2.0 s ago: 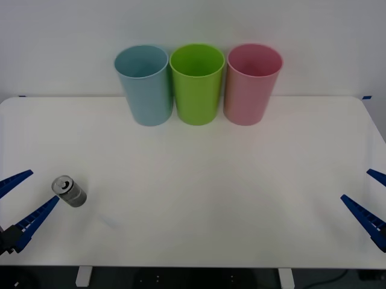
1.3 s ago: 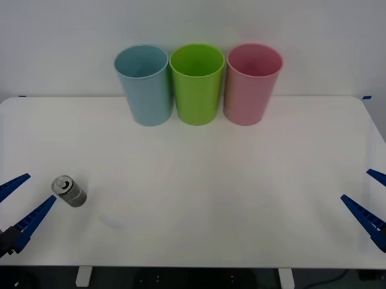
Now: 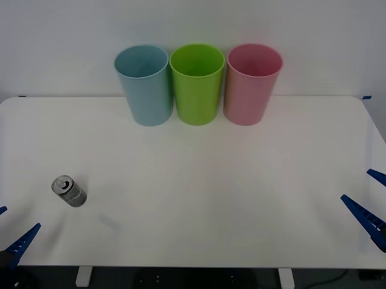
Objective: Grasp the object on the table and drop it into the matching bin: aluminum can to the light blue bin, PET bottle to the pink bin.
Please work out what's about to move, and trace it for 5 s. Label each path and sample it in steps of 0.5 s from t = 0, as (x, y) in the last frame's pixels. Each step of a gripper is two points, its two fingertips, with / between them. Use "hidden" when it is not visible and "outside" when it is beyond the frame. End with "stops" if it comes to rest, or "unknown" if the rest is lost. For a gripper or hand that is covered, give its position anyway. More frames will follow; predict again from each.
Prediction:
silver aluminum can: (69, 191) (69, 191) (69, 191) (69, 191) (69, 191) (69, 191) (69, 191) (71, 188) (70, 187) (69, 171) (66, 143)
robot's left gripper: (36, 226)/(5, 210) (48, 223)/(20, 211) (63, 215)/(35, 203) (74, 204)/(47, 193) (84, 195)/(57, 184) (91, 189)/(65, 177) (91, 188)/(67, 177) (80, 184)/(76, 182) (78, 182)/(77, 182) (78, 166)/(76, 165) (76, 138)/(74, 137)

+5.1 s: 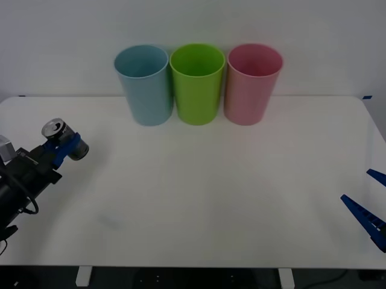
silver aluminum can: (65, 139) (73, 106) (82, 74) (91, 46) (108, 36) (125, 26) (132, 23) (133, 23) hidden hidden hidden
robot's left gripper: (75, 133)/(73, 133) (71, 99)/(69, 98) (76, 64)/(74, 64) (98, 36)/(96, 35) (115, 25)/(113, 24) (131, 20)/(129, 20) (138, 19)/(135, 19) (149, 21)/(124, 17) (155, 25)/(121, 20) (145, 30)/(113, 25) (120, 51)/(91, 44)

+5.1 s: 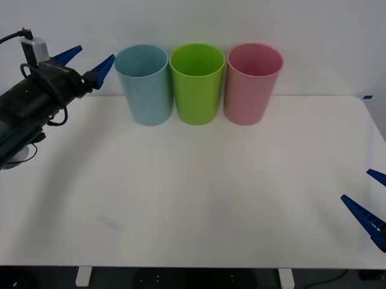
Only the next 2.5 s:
robot's left gripper: (111, 57)/(81, 50) (81, 89)/(54, 76) (55, 112)/(31, 96) (30, 139)/(8, 120) (13, 165)/outside (20, 178)/outside

